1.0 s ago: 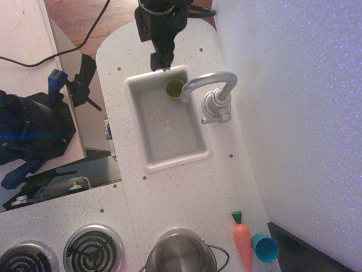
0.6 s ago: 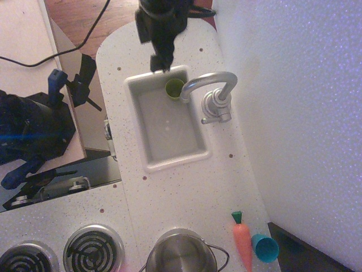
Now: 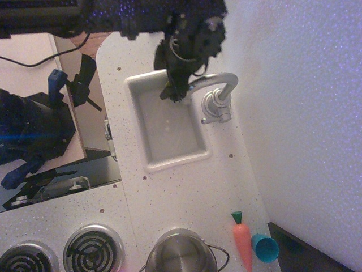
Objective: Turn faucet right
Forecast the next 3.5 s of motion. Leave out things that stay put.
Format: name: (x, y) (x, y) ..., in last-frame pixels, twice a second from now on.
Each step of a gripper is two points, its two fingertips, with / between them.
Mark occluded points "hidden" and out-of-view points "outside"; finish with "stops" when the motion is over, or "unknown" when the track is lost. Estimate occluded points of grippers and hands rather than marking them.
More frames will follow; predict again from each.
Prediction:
silver faucet: (212, 93) (214, 95) (216, 99) (217, 100) (217, 100) (217, 100) (217, 100) (229, 105)
black robot gripper: (161, 97)/(155, 69) (159, 110)/(155, 82) (154, 128)/(153, 101) (153, 150)/(157, 122) (141, 156)/(139, 128) (134, 126)/(125, 99) (149, 117)/(139, 91) (152, 131)/(137, 103)

